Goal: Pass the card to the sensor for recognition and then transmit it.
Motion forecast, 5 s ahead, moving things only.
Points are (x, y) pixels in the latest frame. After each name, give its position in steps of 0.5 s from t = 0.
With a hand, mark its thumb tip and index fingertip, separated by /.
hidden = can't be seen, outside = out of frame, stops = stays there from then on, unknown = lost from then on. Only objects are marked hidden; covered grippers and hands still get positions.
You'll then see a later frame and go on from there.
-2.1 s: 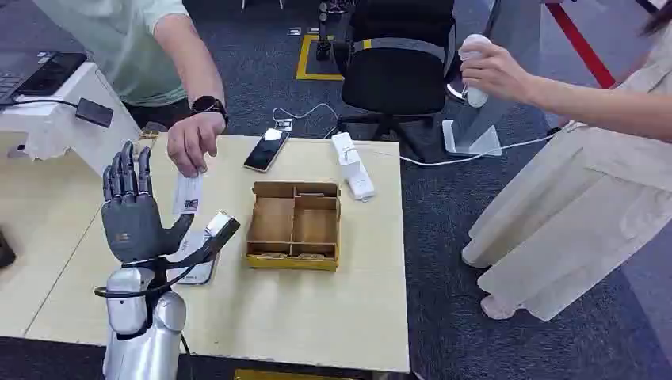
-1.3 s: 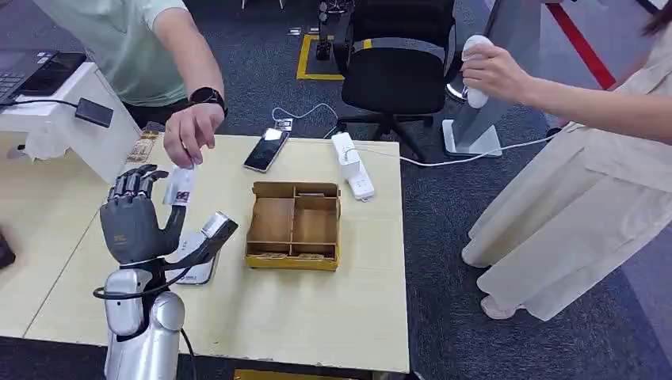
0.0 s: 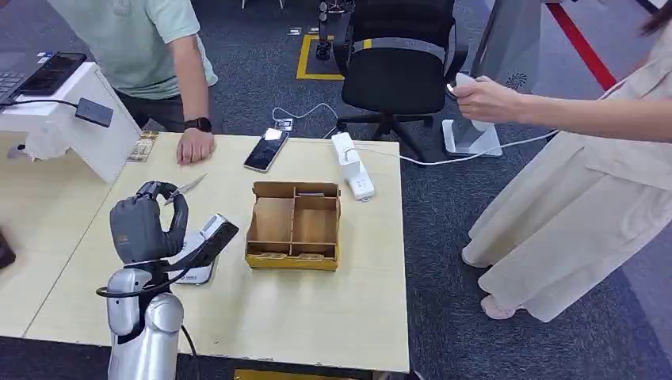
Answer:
white ID card: (185, 189) (202, 214) (189, 240) (185, 250) (184, 254) (187, 249) (186, 249) (186, 258) stops
white handheld controller: (471, 101) (469, 127) (469, 141) (472, 144) (474, 146) (472, 144) (474, 144) (479, 148) (478, 151) (475, 152) (465, 129)
robot hand: (178, 195)/(175, 190) (194, 220)/(188, 213) (181, 249)/(173, 239) (176, 258)/(170, 250) (177, 262)/(172, 255) (181, 258)/(176, 250) (180, 258)/(175, 250) (180, 263)/(174, 254) stops
human hand on the right: (477, 78)/(454, 90) (467, 106)/(447, 124) (460, 117)/(444, 136) (459, 125)/(445, 143) (458, 129)/(447, 147) (457, 126)/(445, 145) (459, 127)/(447, 146) (464, 132)/(452, 154) (464, 137)/(451, 158) (459, 140)/(446, 155) (451, 114)/(440, 125)

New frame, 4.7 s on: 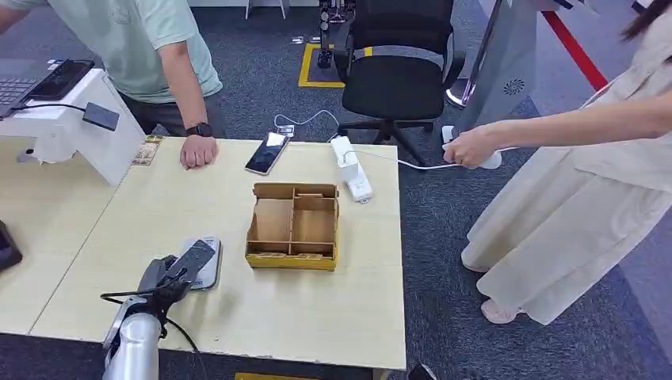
white ID card: (191, 263) (186, 258) (173, 234) (160, 205) (156, 193) (156, 180) (163, 172) (167, 159) (164, 144) stops
white handheld controller: (472, 150) (460, 115) (449, 88) (442, 68) (440, 51) (446, 45) (453, 41) (464, 44) (479, 58) (495, 82) (507, 107)
robot hand: (184, 268)/(176, 259) (179, 265)/(173, 256) (170, 243)/(163, 235) (161, 216)/(150, 208) (158, 204)/(146, 196) (160, 190)/(148, 183) (172, 188)/(143, 163) (186, 192)/(137, 145) (189, 196)/(136, 144) (189, 206)/(140, 150) (197, 227)/(159, 169)
human hand on the left: (182, 162)/(187, 169) (181, 160)/(186, 168) (174, 156)/(182, 164) (157, 146)/(171, 155) (150, 143)/(165, 153) (161, 151)/(170, 165) (174, 154)/(177, 167) (173, 151)/(177, 160) (155, 146)/(156, 154) (141, 144)/(139, 155) (131, 143)/(134, 157)
human hand on the right: (455, 140)/(443, 150) (449, 98)/(437, 107) (442, 66)/(429, 76) (435, 45)/(422, 55) (434, 28)/(421, 38) (439, 21)/(425, 30) (446, 16)/(431, 25) (458, 17)/(442, 25) (477, 28)/(461, 36) (496, 50)/(480, 58) (506, 78)/(490, 86)

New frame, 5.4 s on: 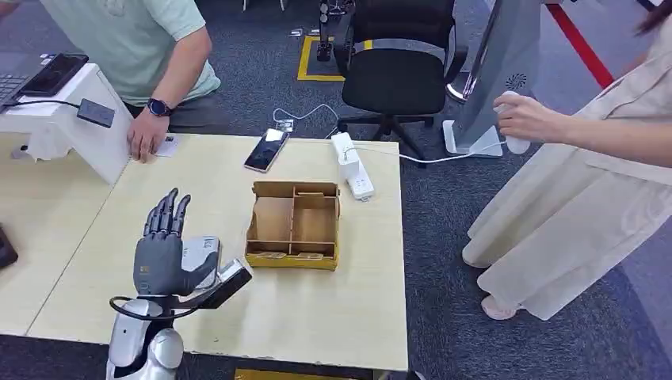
white handheld controller: (513, 122) (518, 118) (518, 106) (511, 97) (508, 94) (504, 91) (499, 89) (492, 90) (488, 92) (483, 92) (479, 92)
robot hand: (214, 254)/(188, 196) (228, 273)/(206, 214) (242, 292)/(234, 233) (256, 298)/(253, 238) (263, 294)/(260, 233) (270, 289)/(268, 229) (275, 285)/(273, 225) (276, 283)/(276, 223) (275, 281)/(276, 223) stops
human hand on the left: (129, 145)/(134, 158) (127, 144)/(133, 158) (130, 146)/(132, 158) (177, 156)/(183, 165) (177, 158)/(184, 169) (176, 160)/(184, 174) stops
human hand on the right: (511, 96)/(495, 102) (516, 90)/(500, 99) (518, 79)/(503, 86) (510, 68)/(497, 75) (507, 66)/(494, 73) (505, 64)/(491, 70) (500, 63)/(486, 70) (494, 64)/(479, 71) (489, 66)/(475, 73) (484, 65)/(470, 73) (480, 65)/(466, 73)

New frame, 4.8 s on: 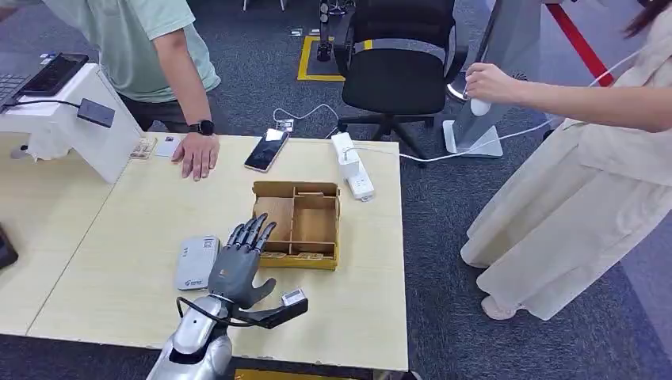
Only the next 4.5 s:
yellow printed card: (271, 256) (271, 256) (271, 256) (277, 256) (272, 249) (272, 217) (257, 197) (220, 167) (182, 151) (180, 142)
white handheld controller: (480, 90) (478, 93) (482, 93) (483, 82) (480, 47) (477, 29) (456, 15) (438, 12) (439, 6) (444, 4)
robot hand: (273, 280)/(274, 223) (271, 276)/(272, 218) (264, 258)/(265, 248) (264, 256)/(266, 249) (264, 247)/(266, 238) (252, 214)/(256, 204) (237, 196)/(242, 187) (206, 170)/(208, 161) (164, 160)/(163, 149) (160, 152)/(161, 144)
human hand on the left: (172, 161)/(184, 177) (174, 162)/(185, 177) (175, 163)/(185, 177) (175, 163)/(185, 177) (175, 163)/(185, 177) (175, 163)/(185, 177) (212, 134)/(214, 146) (214, 145)/(219, 160) (195, 141)/(200, 148) (186, 134)/(189, 146)
human hand on the right: (481, 64)/(467, 71) (480, 67)/(465, 75) (484, 67)/(469, 75) (486, 54)/(472, 61) (485, 15)/(471, 23) (480, 0)/(467, 5) (455, 0)/(441, 4) (435, 0)/(422, 2) (437, 0)/(424, 1) (443, 0)/(430, 0)

